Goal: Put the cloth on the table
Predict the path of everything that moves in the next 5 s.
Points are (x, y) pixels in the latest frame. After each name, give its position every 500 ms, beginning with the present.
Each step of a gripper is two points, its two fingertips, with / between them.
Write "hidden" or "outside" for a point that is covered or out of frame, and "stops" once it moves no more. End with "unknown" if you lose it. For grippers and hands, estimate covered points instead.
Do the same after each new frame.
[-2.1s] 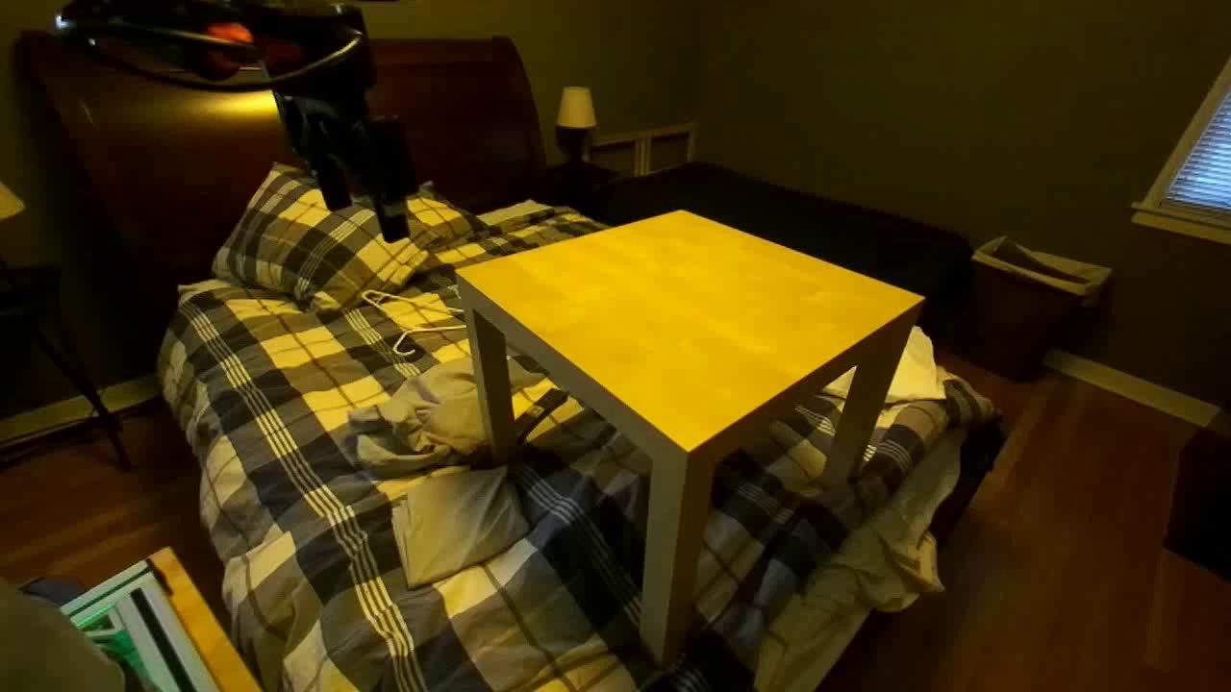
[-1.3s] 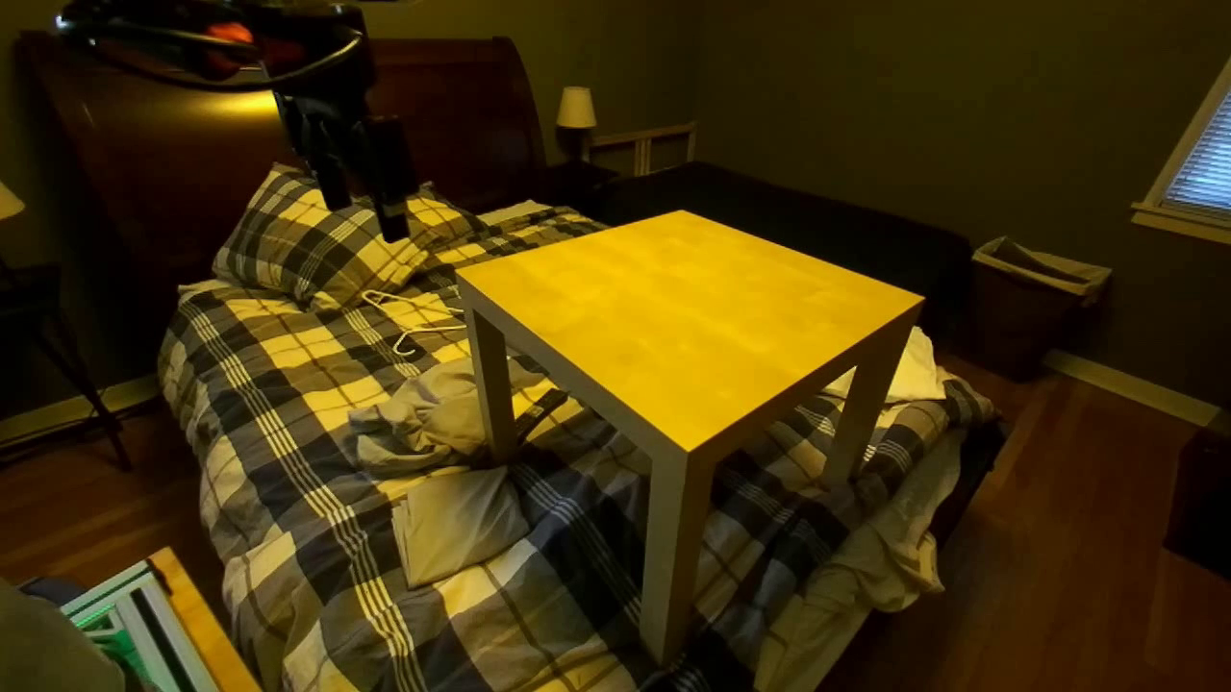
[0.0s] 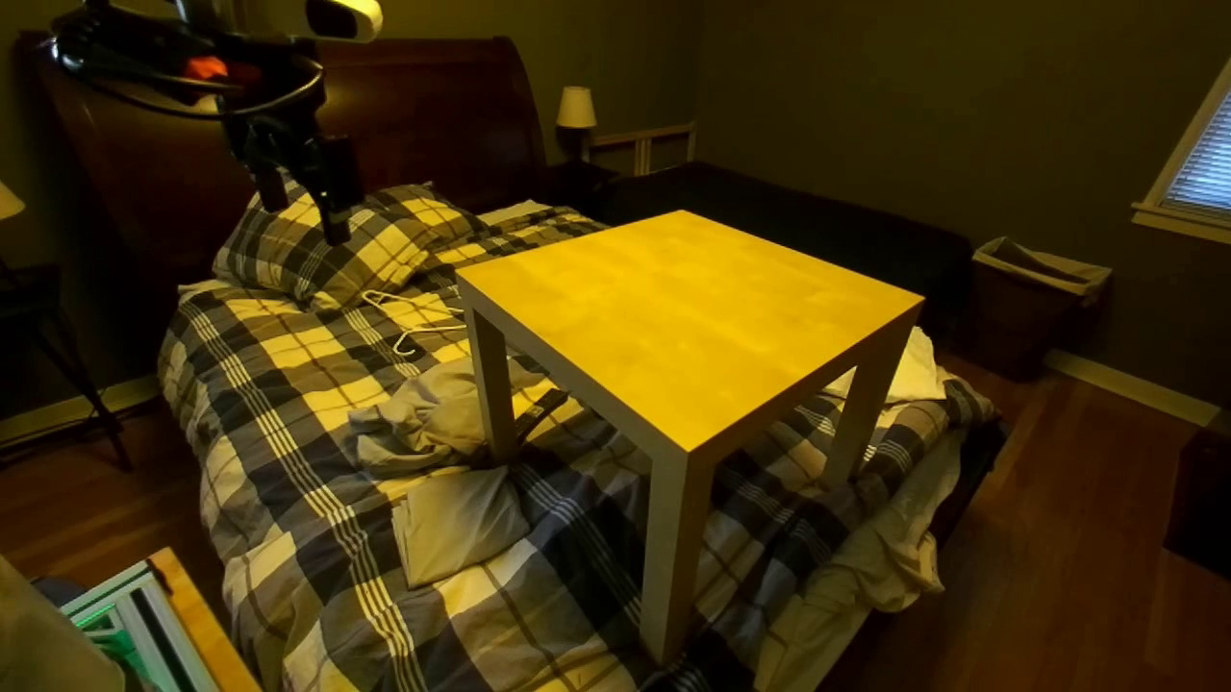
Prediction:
gripper: (343, 243)/(285, 214) (317, 243)/(247, 220) (317, 262)/(244, 252) (353, 301)/(289, 303) (419, 340)/(364, 343) (417, 338)/(363, 341) (399, 359)/(343, 364) (412, 371)/(361, 383) (415, 385)/(368, 401) (429, 405)/(394, 421) (418, 415)/(408, 420)

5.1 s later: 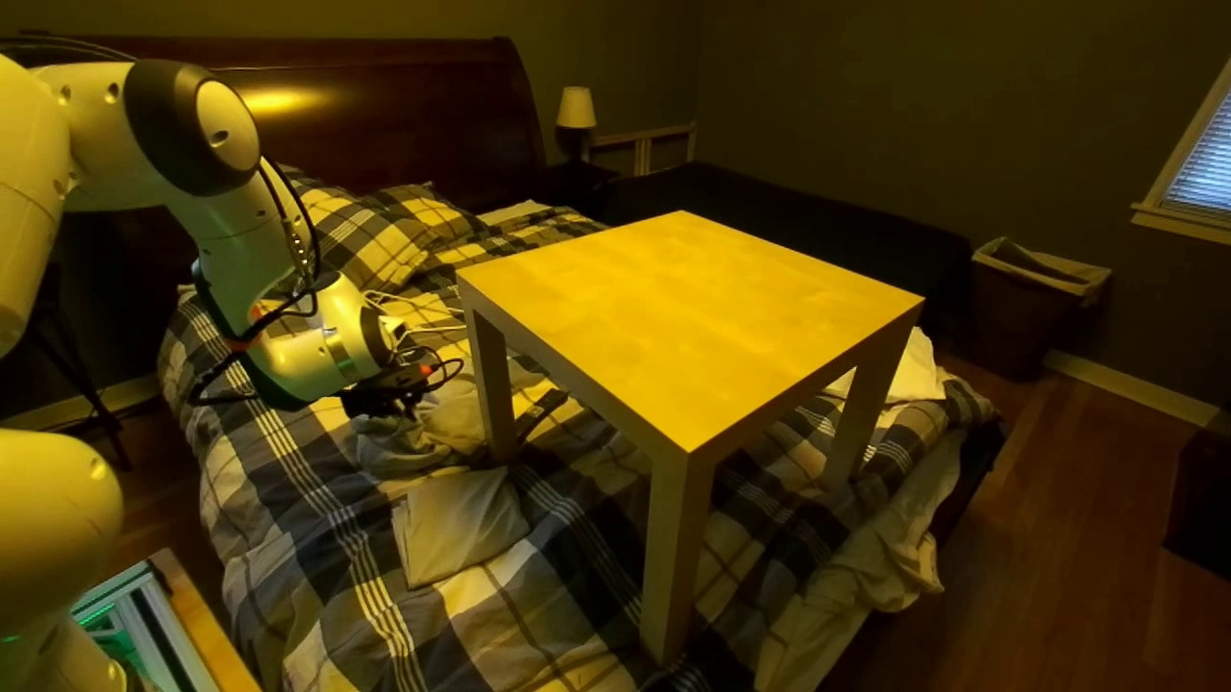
light grey cloth: (431, 415) (427, 417) (423, 394) (421, 357) (421, 330) (427, 318) (461, 285) (537, 215) (620, 136) (649, 120) (648, 138)
gripper: (414, 414)/(406, 418) (403, 384)/(403, 384) (422, 306)/(421, 307) (415, 228)/(414, 228) (400, 178)/(399, 178) (407, 175)/(406, 175) (473, 106)/(472, 106) (552, 22)/(552, 22) outside outside (702, 7)/(702, 8)

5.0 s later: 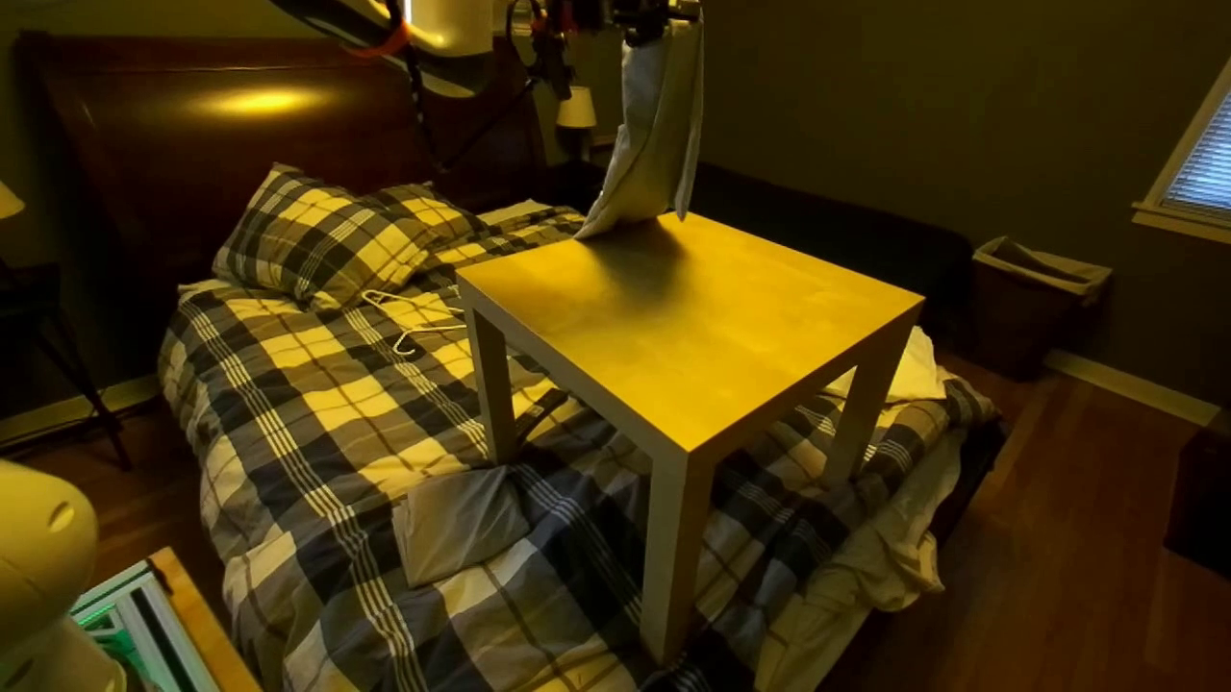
light grey cloth: (648, 138) (654, 144) (710, 177) (749, 213) (777, 242) (774, 264) (722, 317) (730, 323) stops
gripper: (702, 7)/(702, 8) (708, 9)/(708, 9) (810, 46)/(810, 47) (877, 95)/(877, 96) (918, 118)/(918, 119) (938, 109)/(942, 123) outside/(915, 68) outside/(814, 57) outside/(773, 81) (764, 52)/(710, 110) (733, 89)/(669, 119)

